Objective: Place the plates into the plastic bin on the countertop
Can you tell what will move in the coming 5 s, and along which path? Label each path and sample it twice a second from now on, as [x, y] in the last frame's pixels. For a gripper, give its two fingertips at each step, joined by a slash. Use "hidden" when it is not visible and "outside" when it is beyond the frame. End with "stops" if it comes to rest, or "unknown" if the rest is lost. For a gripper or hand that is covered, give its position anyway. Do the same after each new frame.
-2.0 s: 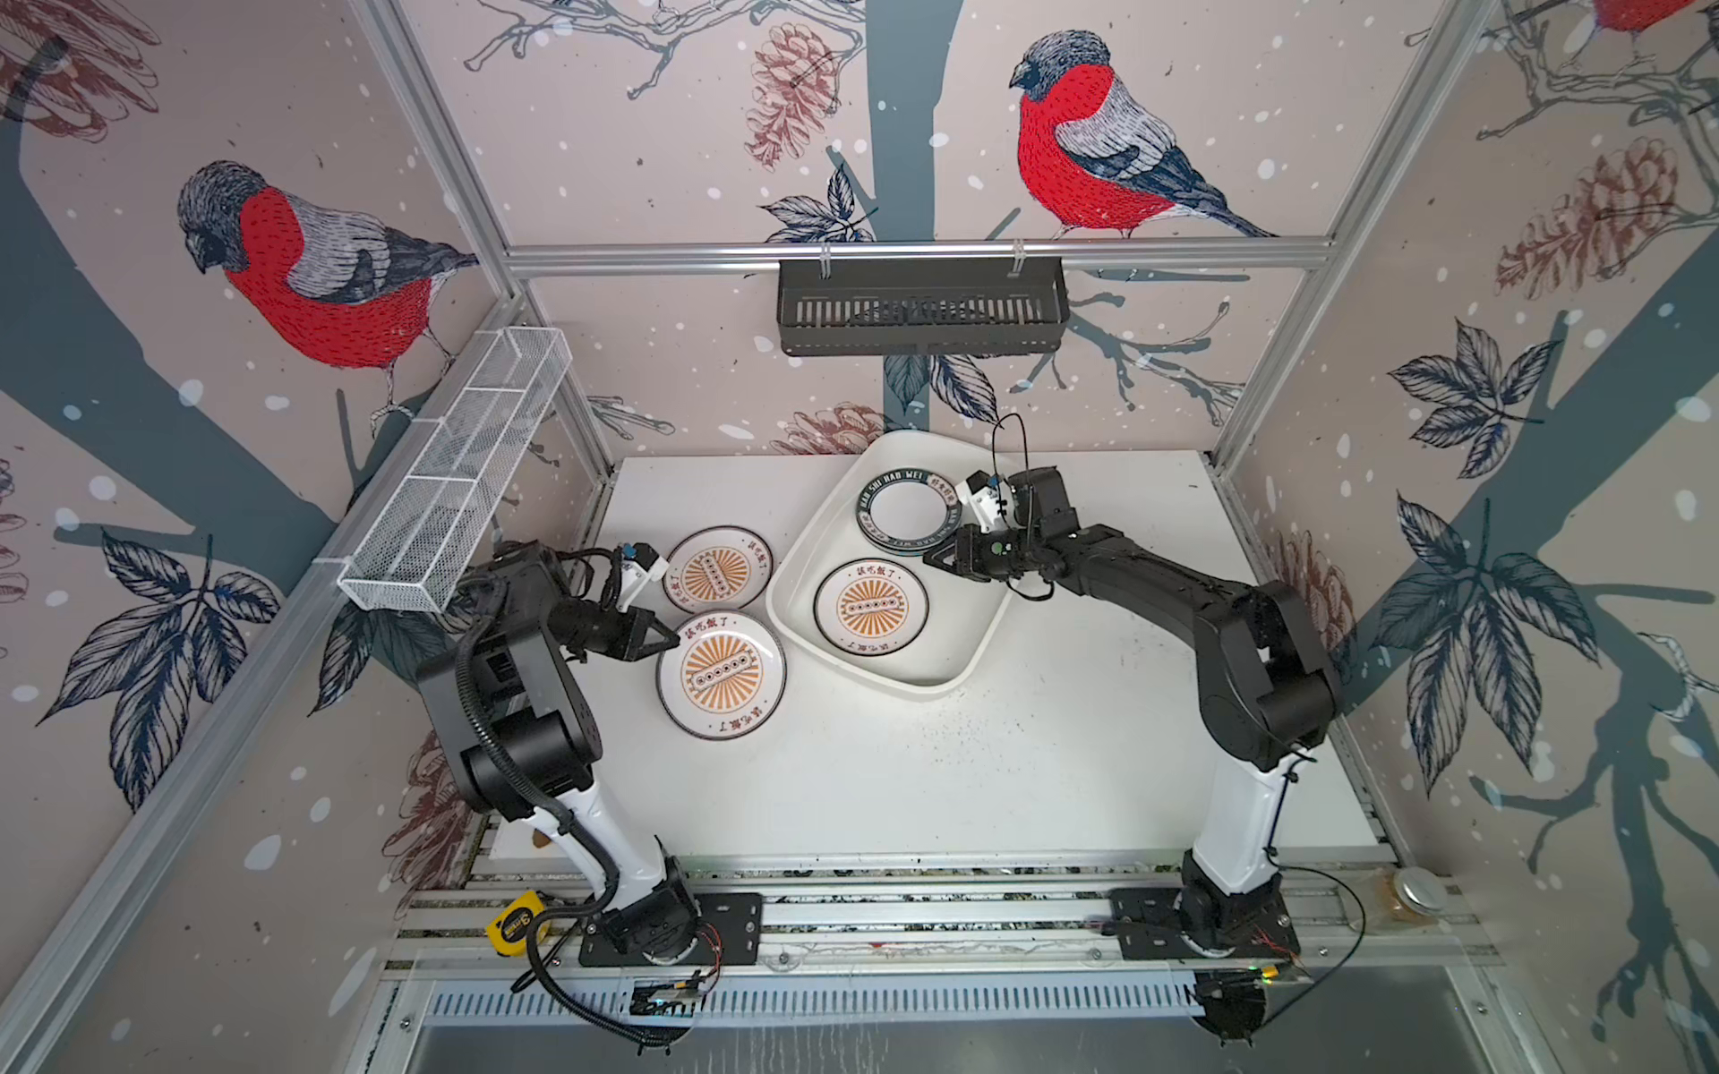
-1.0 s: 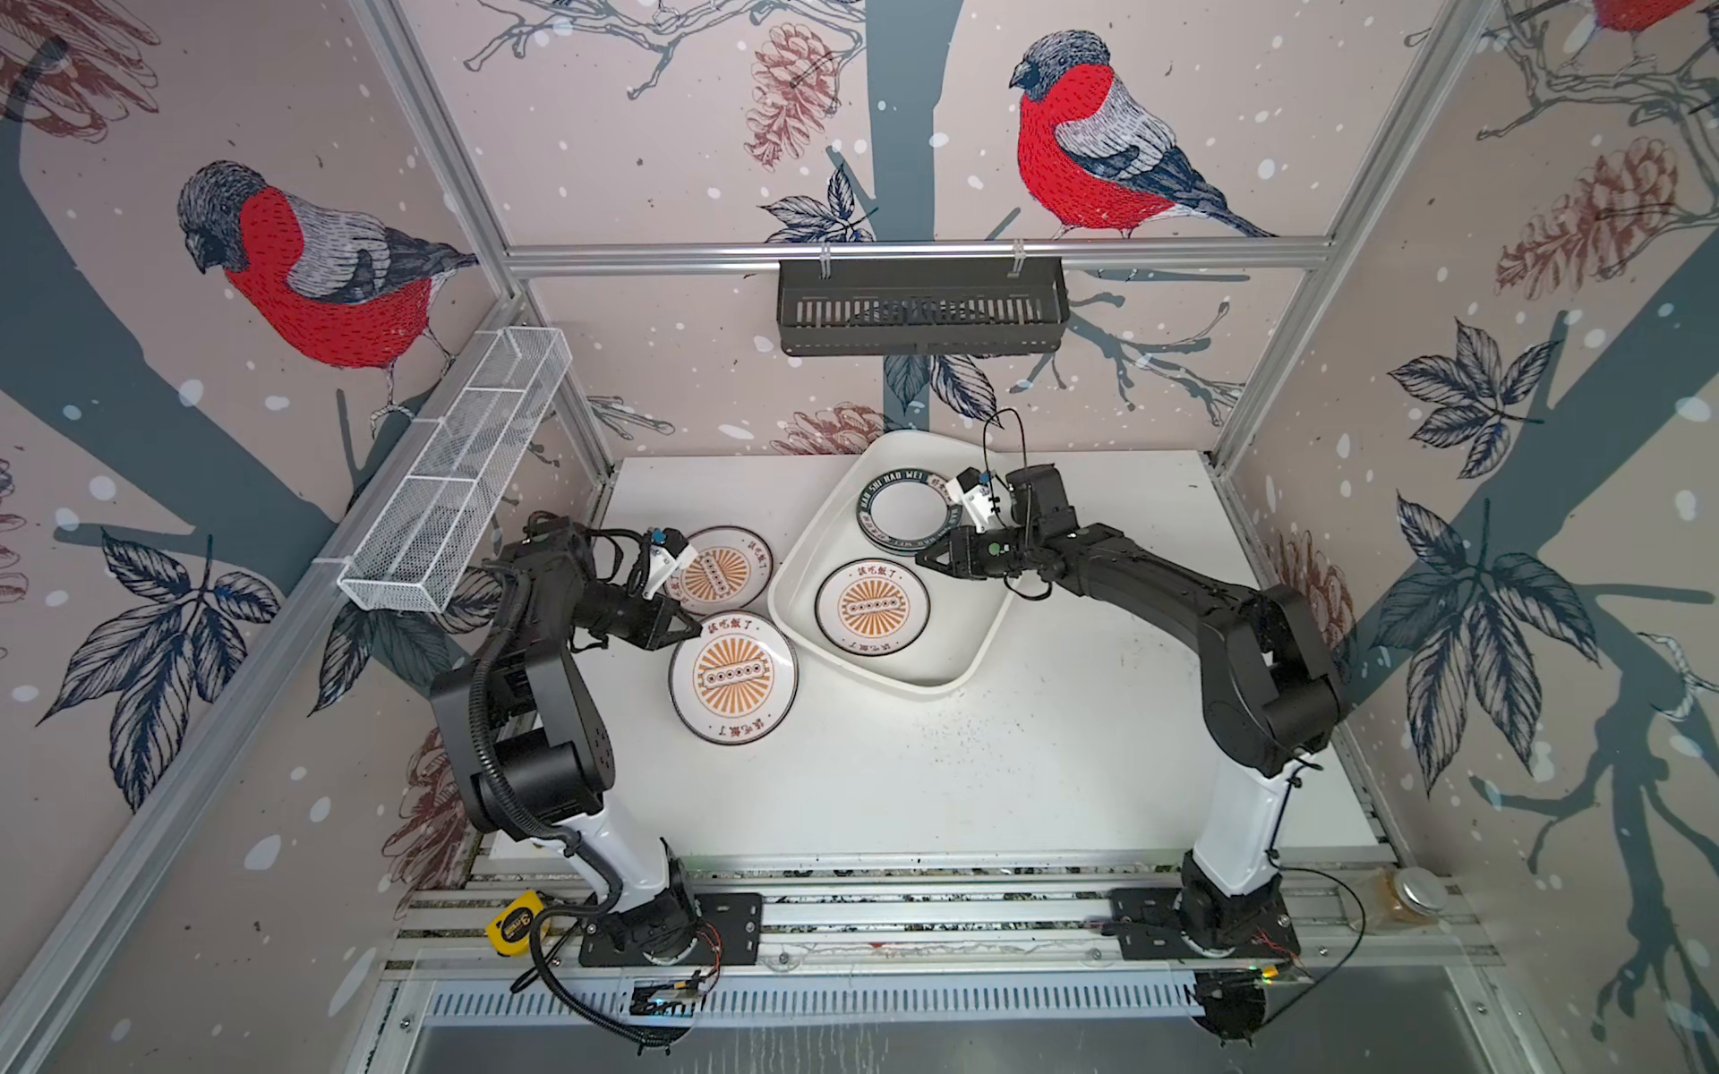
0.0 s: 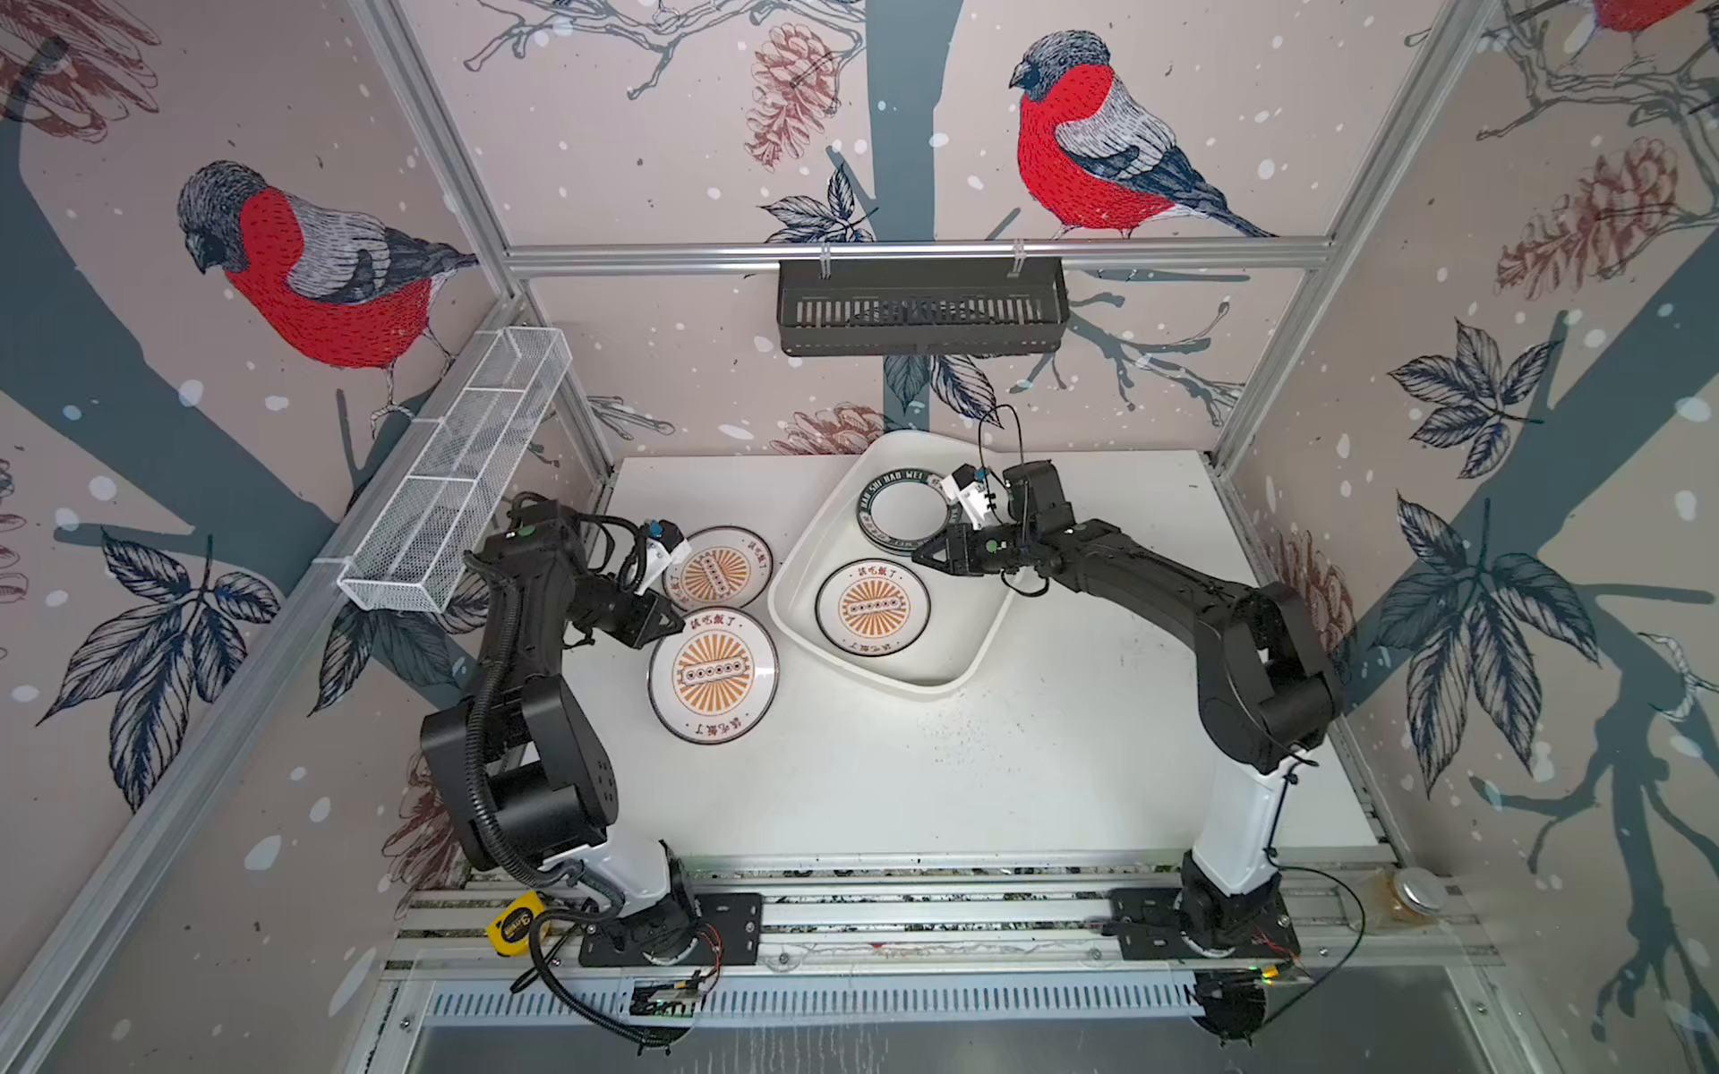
orange sunburst plate: [712, 674] [698, 661] [751, 616] [806, 572] [857, 553] [870, 548] [876, 548] [887, 543] [906, 536] [898, 550] [883, 570]
robot's left gripper: [679, 626]/[682, 627] [669, 609]/[672, 611] [697, 568]/[700, 571] [776, 519]/[779, 521] [828, 501]/[830, 503] [837, 495]/[840, 498] [845, 498]/[847, 500] [837, 483]/[855, 501] [766, 454]/[811, 475] [729, 454]/[782, 466] [735, 444]/[787, 455]
robot's right gripper: [913, 556]/[923, 557] [910, 553]/[919, 554] [895, 555]/[905, 553] [907, 575]/[920, 569] [921, 566]/[936, 560] [927, 557]/[936, 554] [930, 558]/[930, 558] [939, 551]/[939, 551] [961, 528]/[962, 528] [939, 546]/[940, 546] [924, 560]/[926, 560]

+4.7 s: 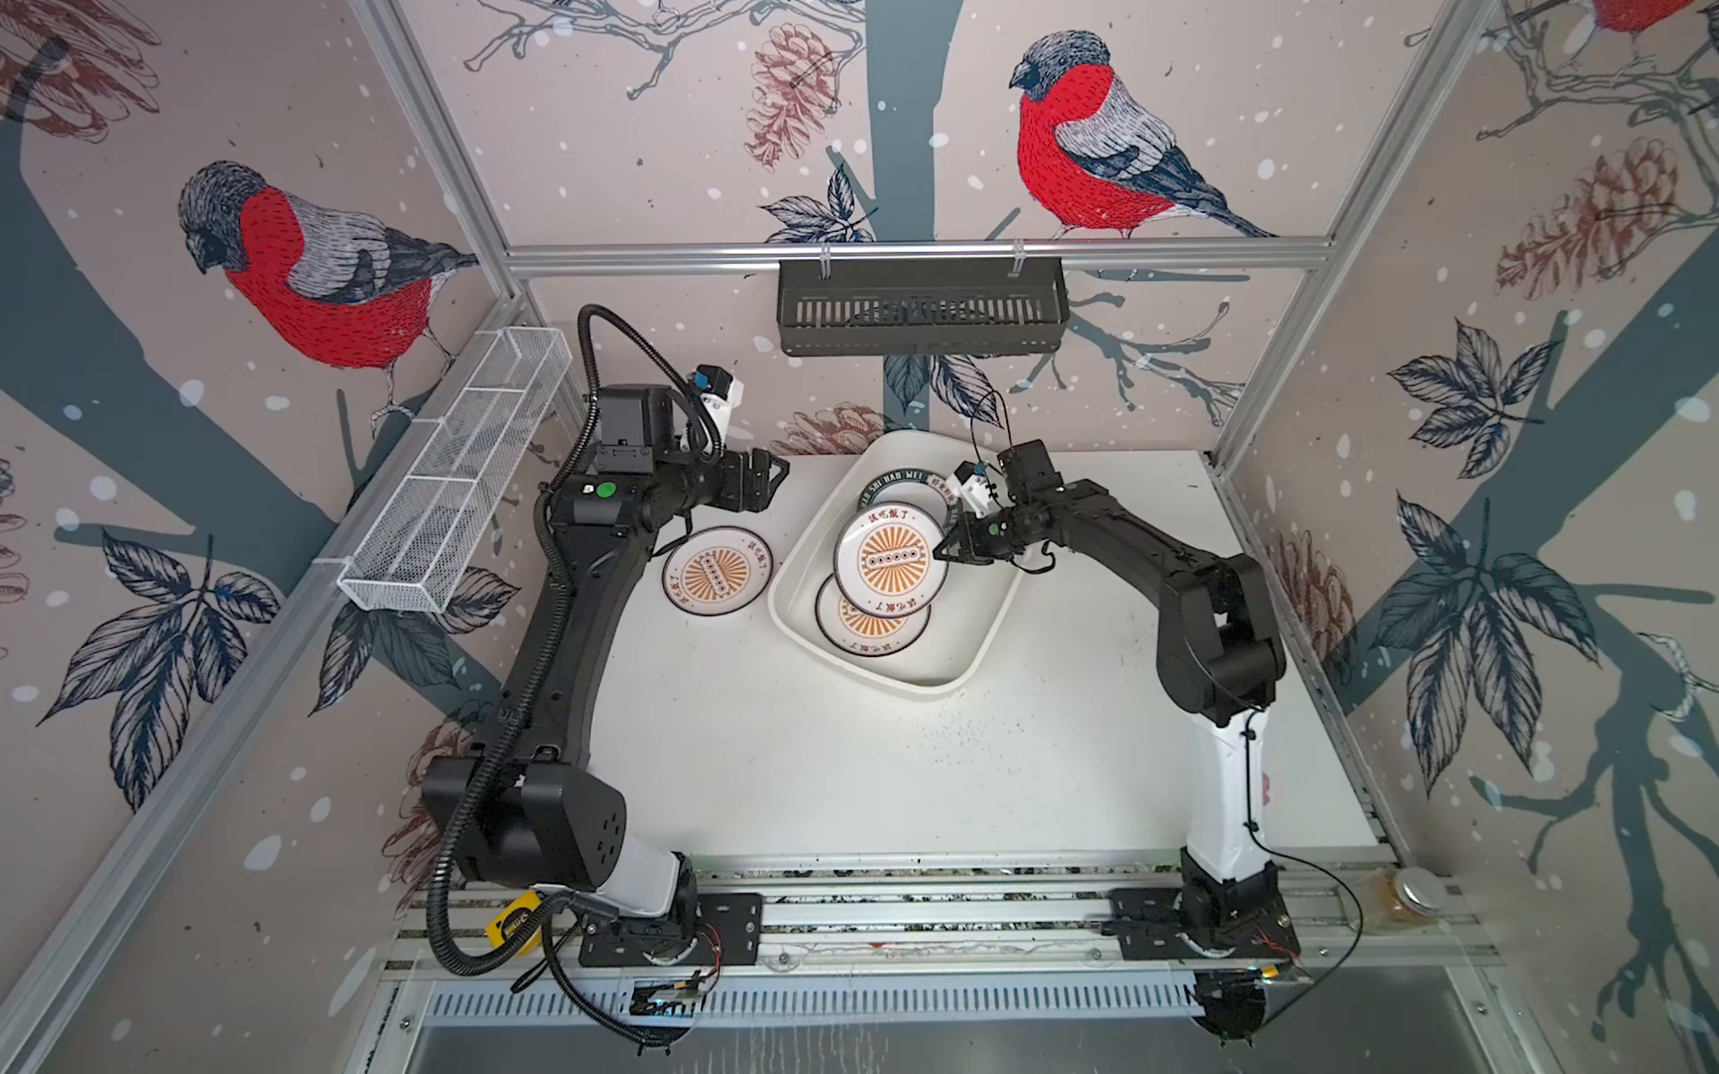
orange sunburst plate: [889, 558] [879, 578] [876, 592] [874, 599] stops
robot's left gripper: [734, 457]/[786, 467] [735, 438]/[787, 450] [738, 438]/[789, 450] [736, 438]/[787, 450] [731, 453]/[782, 462] [691, 508]/[741, 503] [673, 583]/[709, 562] [660, 596]/[693, 577] [653, 610]/[680, 593] [668, 595]/[684, 584] [674, 589]/[684, 582]
robot's right gripper: [936, 552]/[937, 552] [924, 569]/[924, 570] [921, 581]/[923, 582] [919, 587]/[924, 588] [919, 590]/[928, 592] [922, 586]/[931, 588] [923, 556]/[932, 557] stops

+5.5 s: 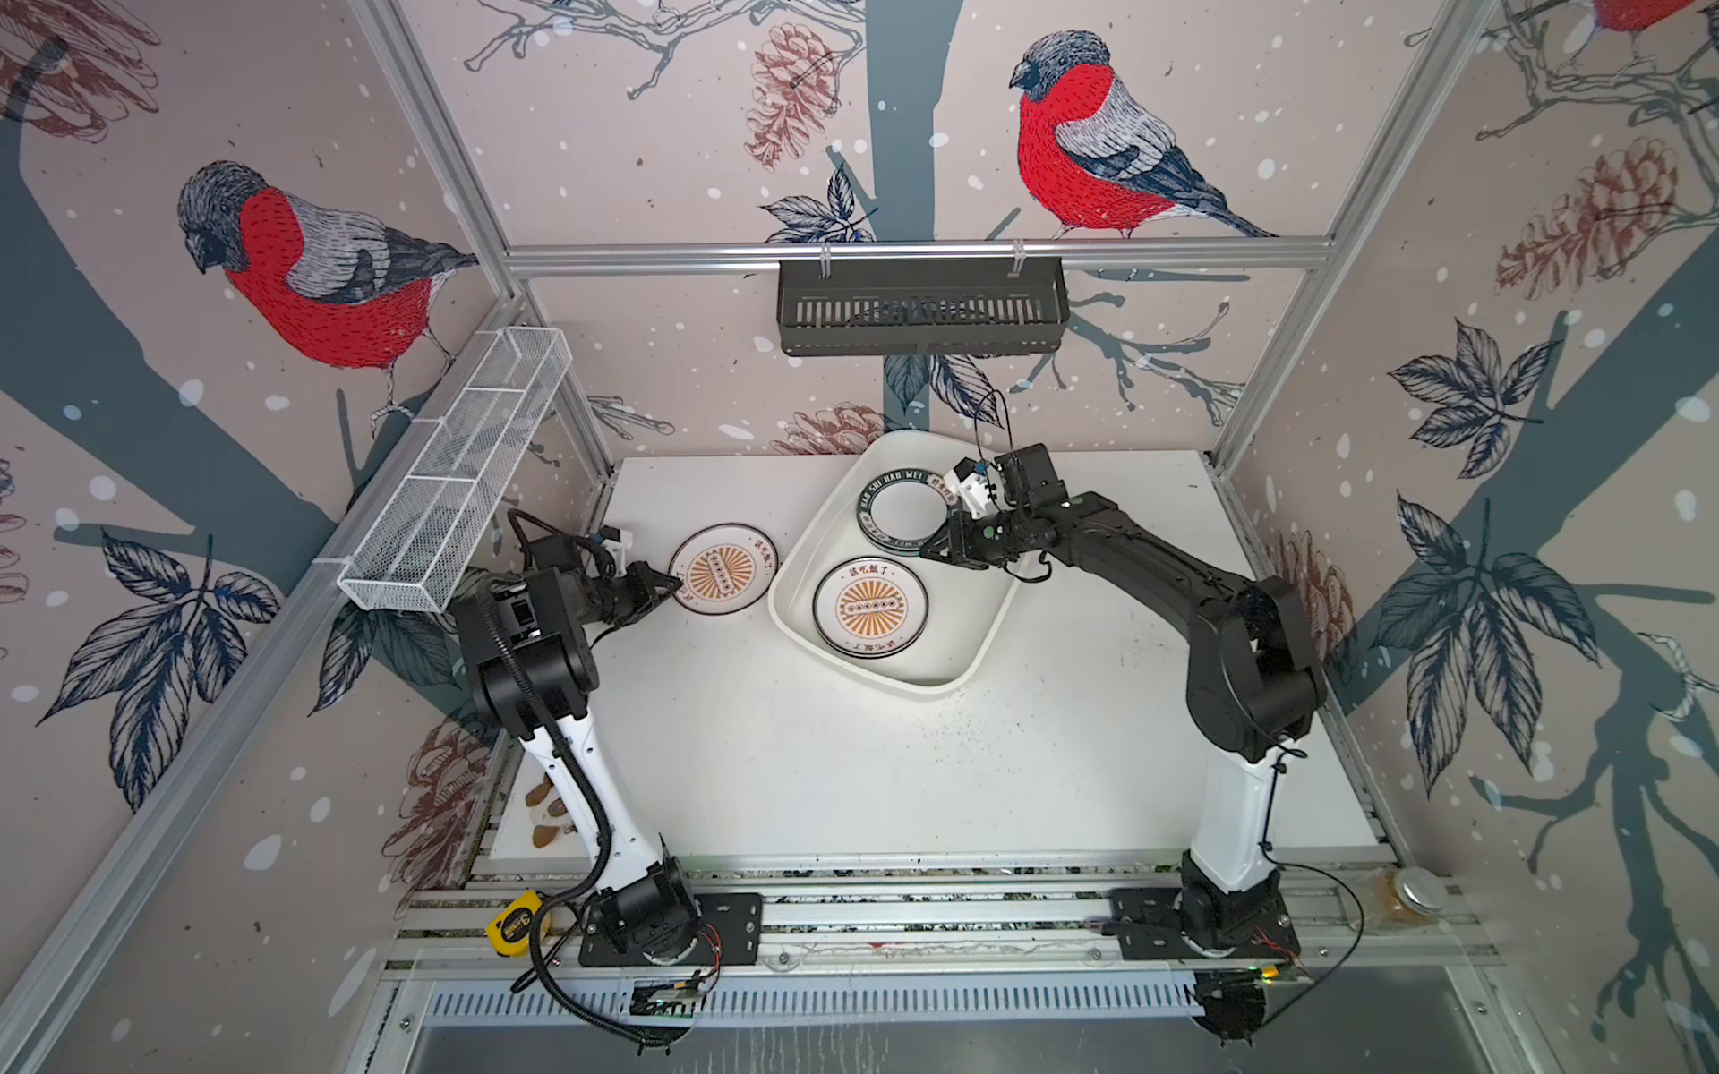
orange sunburst plate: [722, 567] [722, 573] [715, 554] [719, 523] [753, 516] [805, 517] [842, 520] [857, 525] [870, 529] [871, 531] [892, 526]
robot's left gripper: [677, 588]/[681, 584] [674, 578]/[676, 576] [665, 561]/[667, 559] [666, 536]/[668, 534] [701, 529]/[702, 526] [757, 521]/[758, 519] [799, 512]/[800, 511] [805, 510]/[807, 510] [815, 512]/[817, 512] [816, 515]/[819, 514] [779, 488]/[809, 484]

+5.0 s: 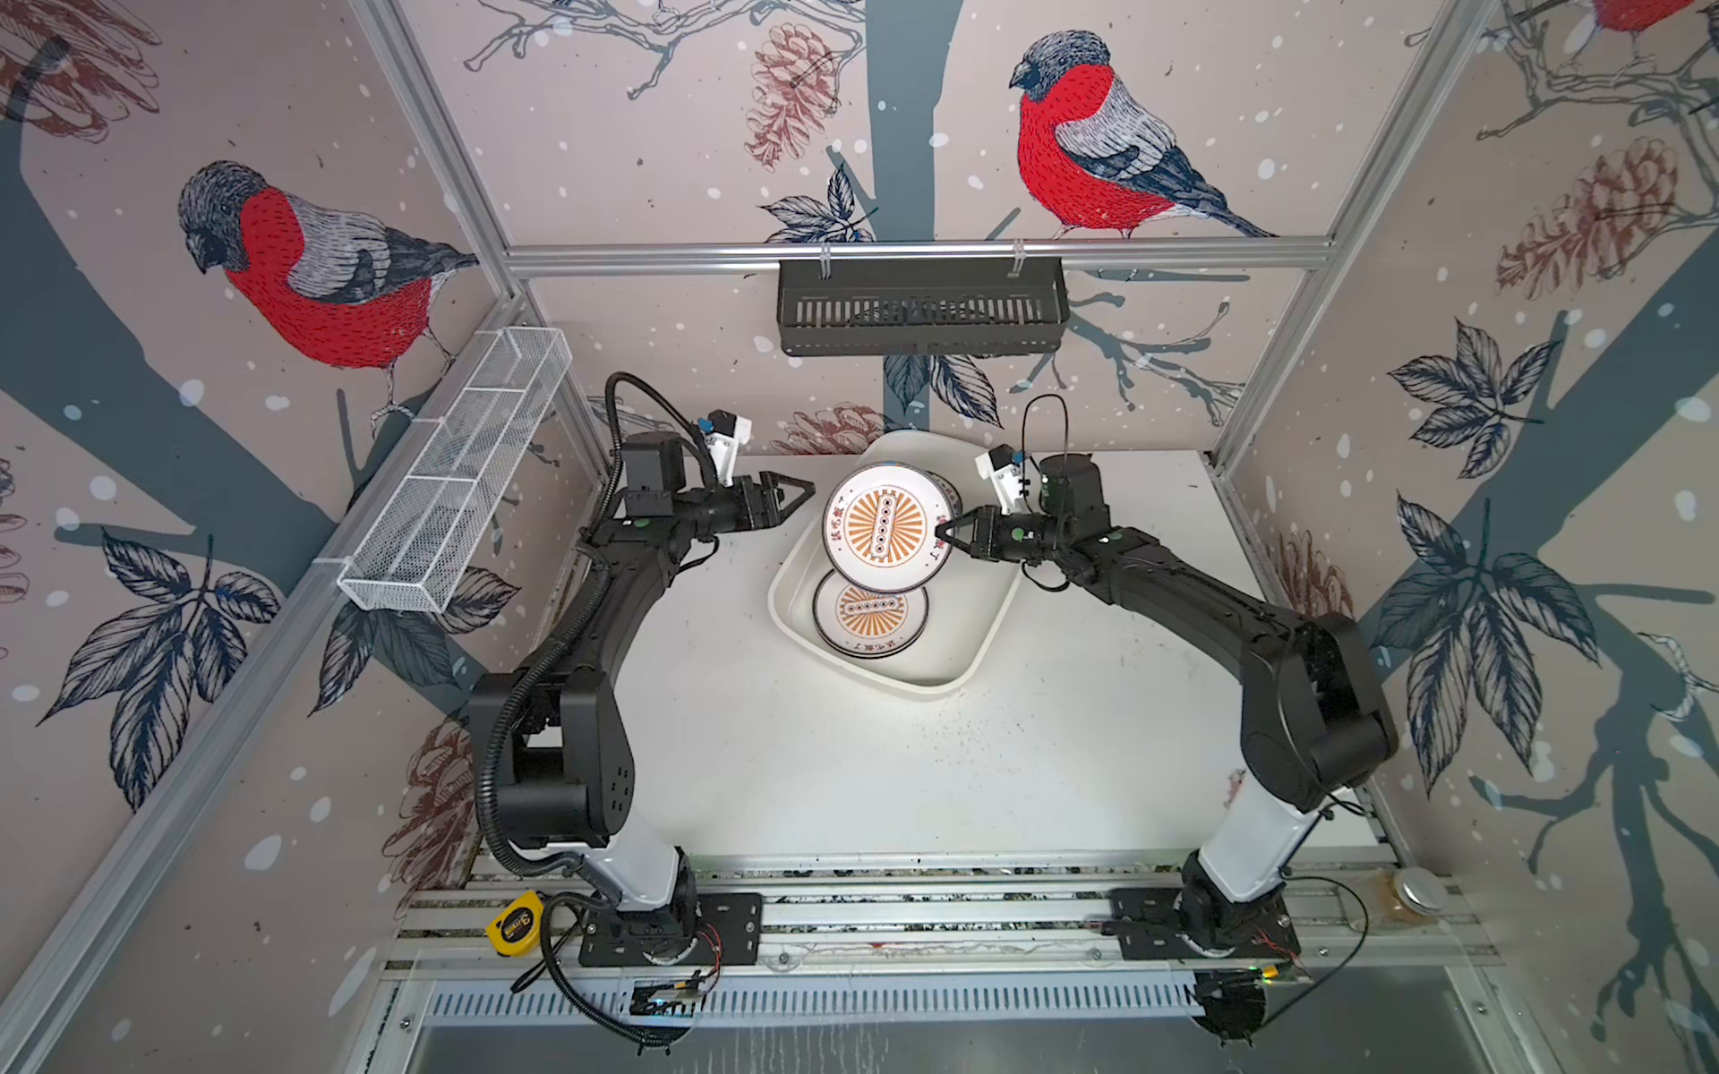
orange sunburst plate: [889, 526] [916, 524] [916, 530] [928, 505] [940, 491] [910, 523] [876, 568] [875, 584] stops
robot's left gripper: [784, 492]/[813, 488] [732, 456]/[780, 465] [716, 456]/[769, 469] [718, 458]/[770, 471] [714, 468]/[768, 479] [717, 475]/[770, 485] stops
robot's right gripper: [938, 532]/[939, 532] [968, 529]/[969, 529] [966, 532]/[967, 533] [981, 504]/[982, 504] [996, 494]/[997, 495] [954, 522]/[956, 522] [919, 559]/[921, 560] [916, 571]/[919, 572] [916, 575]/[920, 577] stops

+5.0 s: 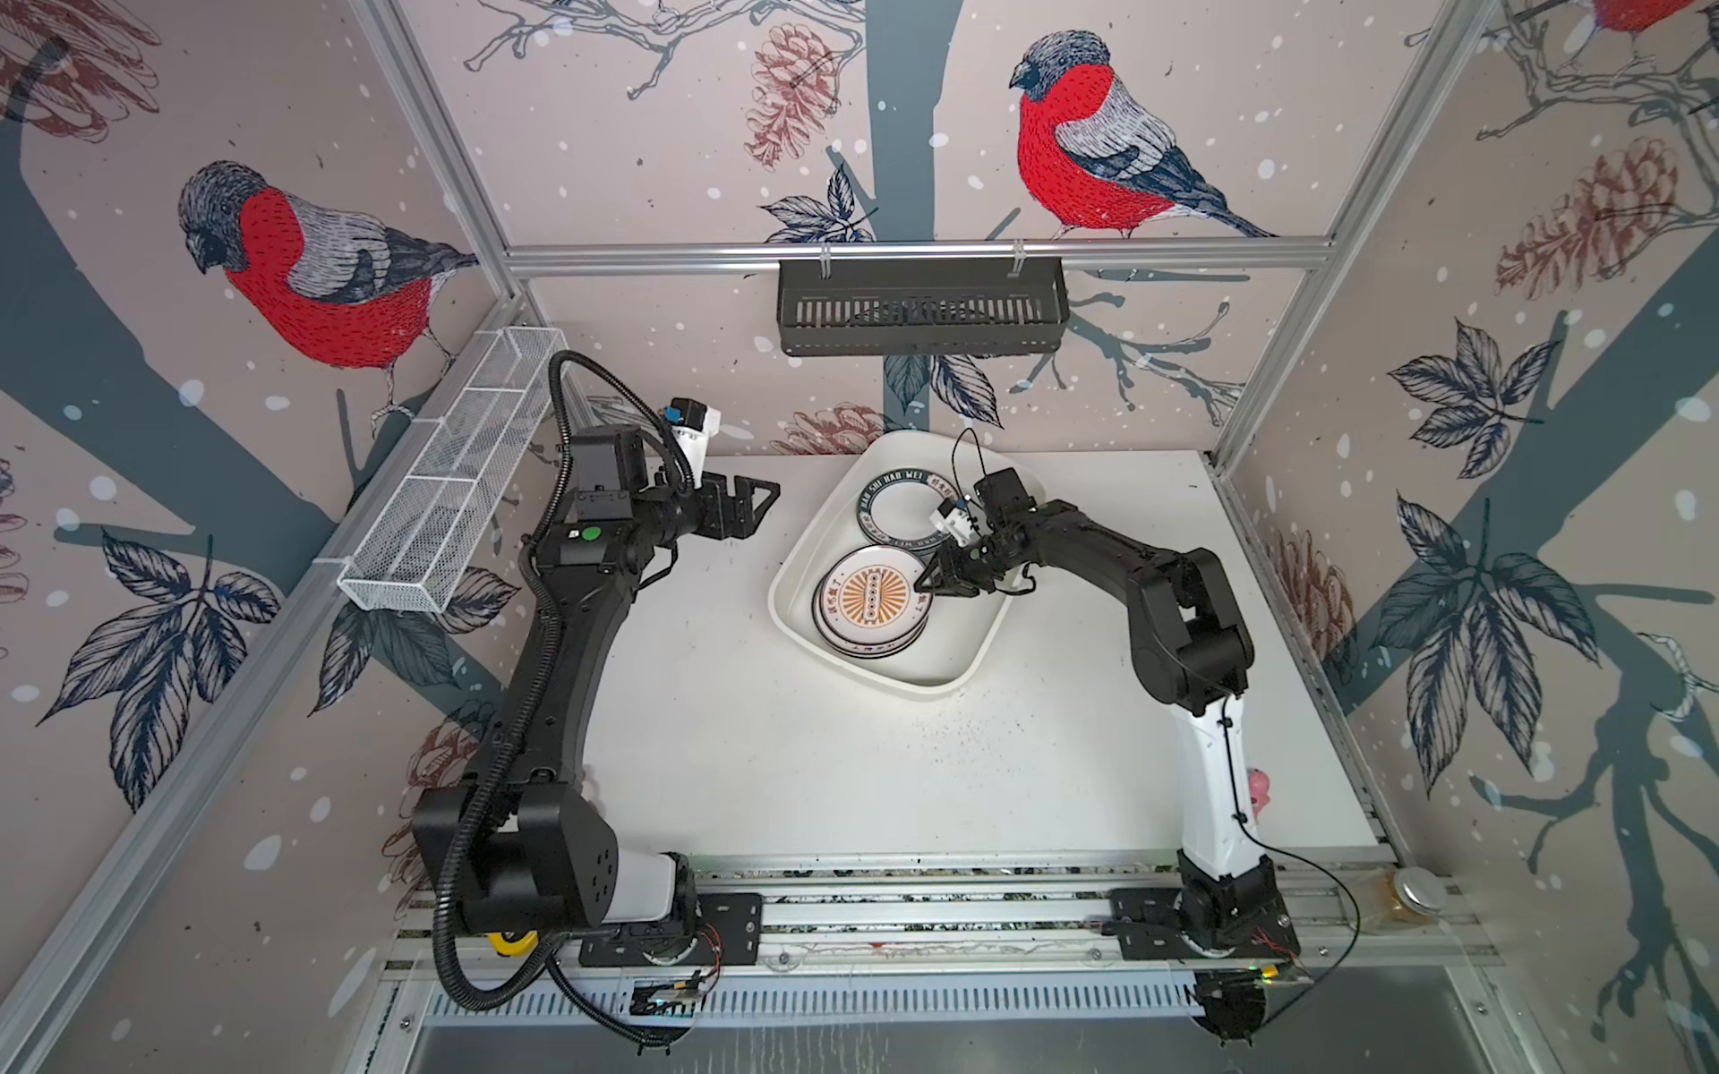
robot's right gripper: [916, 585]/[925, 588] [917, 584]/[927, 587] [917, 584]/[929, 588] [916, 581]/[930, 584] [915, 565]/[928, 567] [911, 563]/[923, 564] [912, 563]/[922, 564] [905, 569]/[916, 570] [926, 544]/[935, 545] stops

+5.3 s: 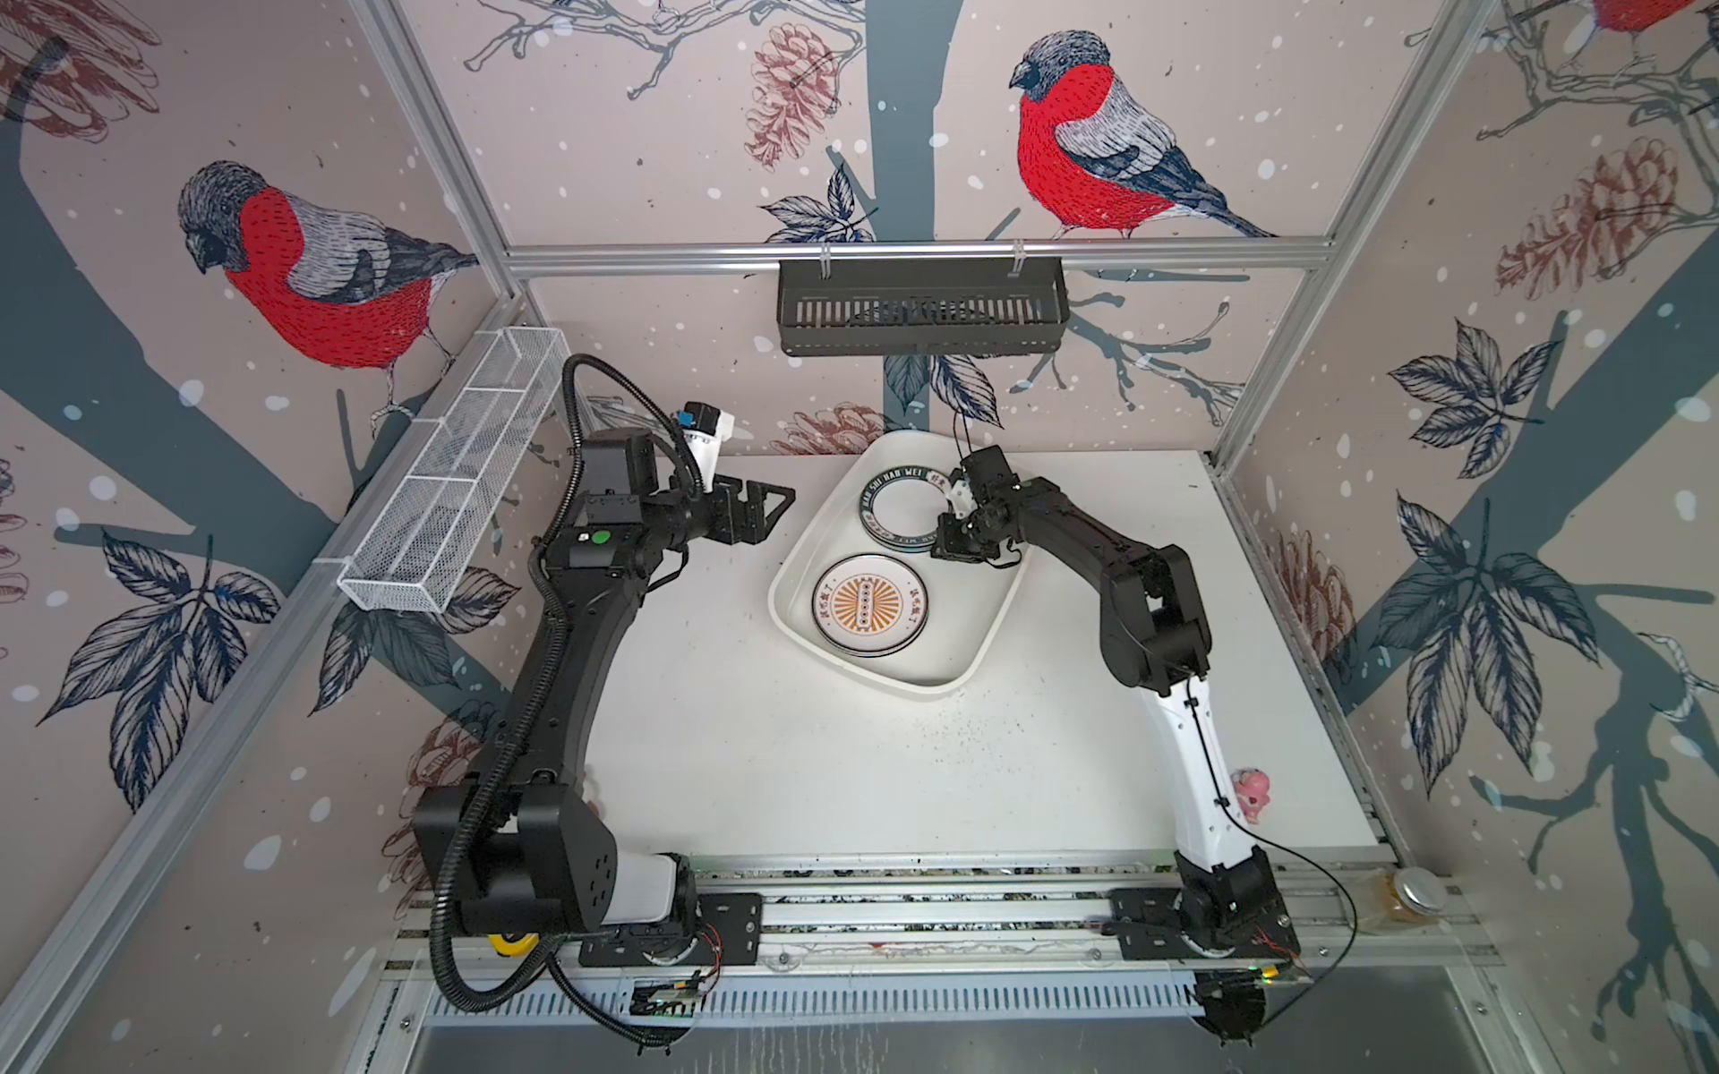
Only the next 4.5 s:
robot's left gripper: [743, 484]/[792, 494] [739, 481]/[792, 493] [697, 500]/[759, 506] [660, 561]/[727, 555] [649, 594]/[715, 583] [658, 612]/[725, 611] [666, 639]/[730, 638] [668, 600]/[733, 603] stops
robot's right gripper: [933, 549]/[944, 550] [933, 536]/[946, 538] [946, 512]/[967, 510] [1044, 508]/[1096, 512] [1128, 535]/[1191, 546] [1179, 582]/[1245, 604] [1168, 615]/[1233, 632] [1134, 584]/[1200, 592] [1142, 589]/[1209, 601] [1140, 595]/[1207, 606]

